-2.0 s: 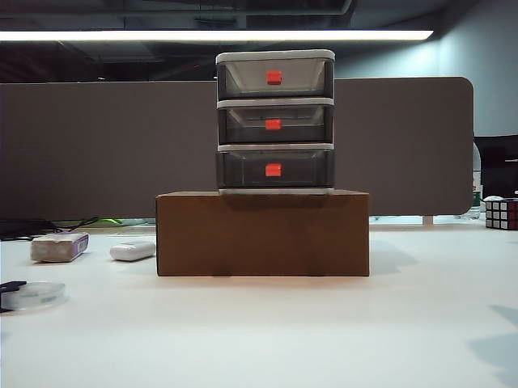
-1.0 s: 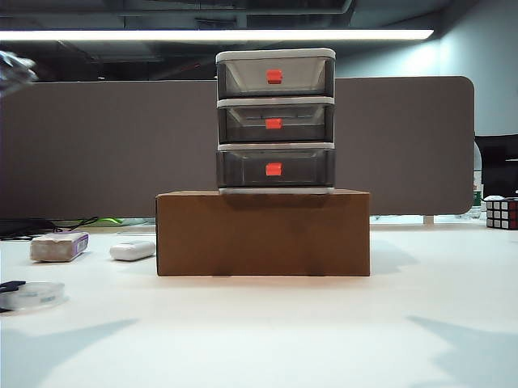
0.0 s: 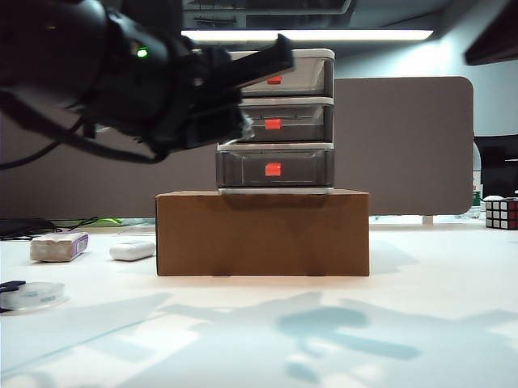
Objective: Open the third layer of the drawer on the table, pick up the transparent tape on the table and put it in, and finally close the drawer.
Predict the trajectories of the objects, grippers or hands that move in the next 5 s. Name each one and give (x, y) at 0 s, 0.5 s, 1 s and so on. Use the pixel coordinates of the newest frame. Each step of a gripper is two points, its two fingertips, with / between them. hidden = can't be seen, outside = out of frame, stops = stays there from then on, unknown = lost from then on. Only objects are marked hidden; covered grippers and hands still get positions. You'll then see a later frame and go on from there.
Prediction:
robot's left gripper: (243, 129)/(246, 128) (251, 128)/(253, 127) (240, 183)/(253, 179) (255, 165)/(279, 158) (255, 168)/(279, 163) (252, 182)/(284, 177) (252, 176)/(283, 172) (256, 176)/(286, 171) (260, 175)/(290, 170) (264, 173)/(285, 170) (268, 174)/(288, 171)
robot's right gripper: (472, 56)/(472, 56) (368, 65)/(368, 65) (349, 29)/(349, 29) (345, 28)/(345, 28) stops

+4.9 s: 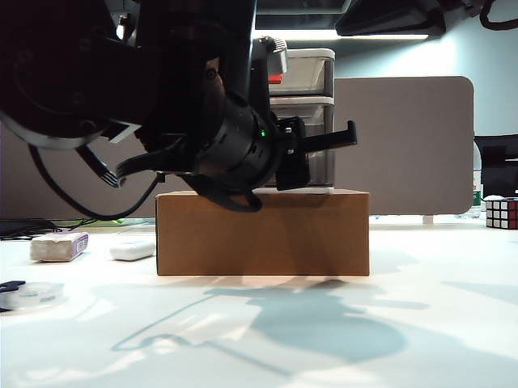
translucent drawer with red handle: (275, 168) (278, 168) (279, 167) (283, 167) (290, 167) (302, 167) stops
three-tier plastic drawer cabinet: (275, 122) (279, 122) (280, 122) (282, 122) (285, 123) stops
robot's left gripper: (268, 174)/(287, 171) (274, 169)/(281, 169) (277, 170)/(280, 170) (280, 170)/(283, 170) (294, 173)/(297, 173) (312, 168)/(316, 168) (296, 148)/(312, 147) (196, 82)/(235, 76) (46, 191)/(67, 186) (41, 198)/(51, 209) outside/(2, 196)
robot's right gripper: (340, 30)/(340, 30) (341, 30)/(341, 30) (315, 68)/(315, 68) (292, 79)/(292, 79) (297, 81)/(297, 81) (299, 83)/(299, 83) (299, 83)/(299, 83) (293, 71)/(293, 71) (297, 57)/(297, 57) (298, 74)/(298, 74) (300, 84)/(300, 84)

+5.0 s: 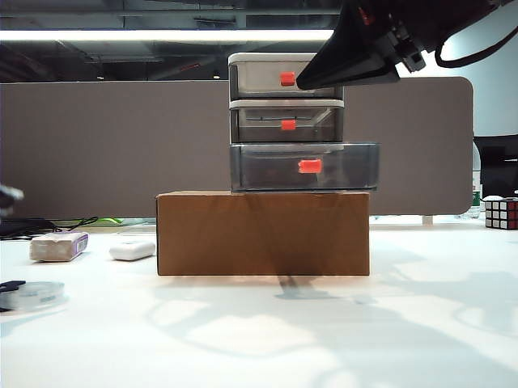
transparent tape with dark dispenser: (31, 296) (31, 296) (31, 296) (33, 294) (73, 186) (190, 77) (266, 115) (309, 140) (310, 138) (305, 175) (305, 177)
robot's left gripper: outside/(3, 206) (11, 287)/(11, 295) (48, 297)/(42, 320) (48, 304)/(44, 317) (78, 205)/(74, 217) (216, 49)/(220, 61) (297, 100)/(304, 111) (321, 129)/(328, 140) (318, 115)/(332, 131) (316, 110)/(335, 123) (297, 74)/(298, 72)
robot's right gripper: (300, 84)/(300, 84) (299, 86)/(299, 86) (300, 88)/(300, 88) (301, 93)/(301, 93) (301, 87)/(301, 87) (308, 50)/(308, 50) (338, 5)/(338, 5) outside outside stops

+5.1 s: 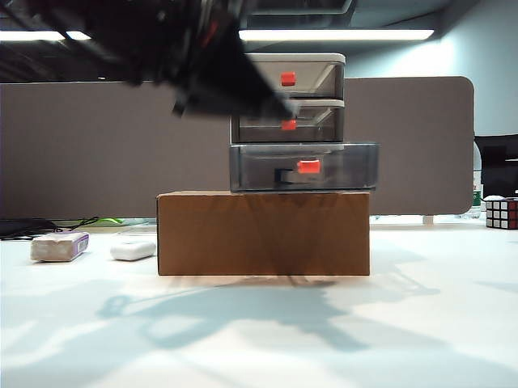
transparent tape with dark dispenser: (305, 177) (305, 177) (297, 176) (293, 177) stops
translucent drawer with red handle: (303, 167) (304, 167) (292, 167) (289, 167) stops
robot's left gripper: (287, 112)/(288, 112) (275, 168)/(276, 167) (272, 168)/(273, 168) (275, 166)/(276, 166) (261, 152)/(263, 152) outside outside (8, 106)/(10, 106) outside outside outside
robot's right gripper: outside (294, 11)/(294, 11) (286, 68)/(286, 68) (296, 74)/(296, 74) (301, 72)/(301, 72) outside (465, 23)/(465, 23) (481, 90)/(481, 90) (513, 104)/(513, 104) outside outside

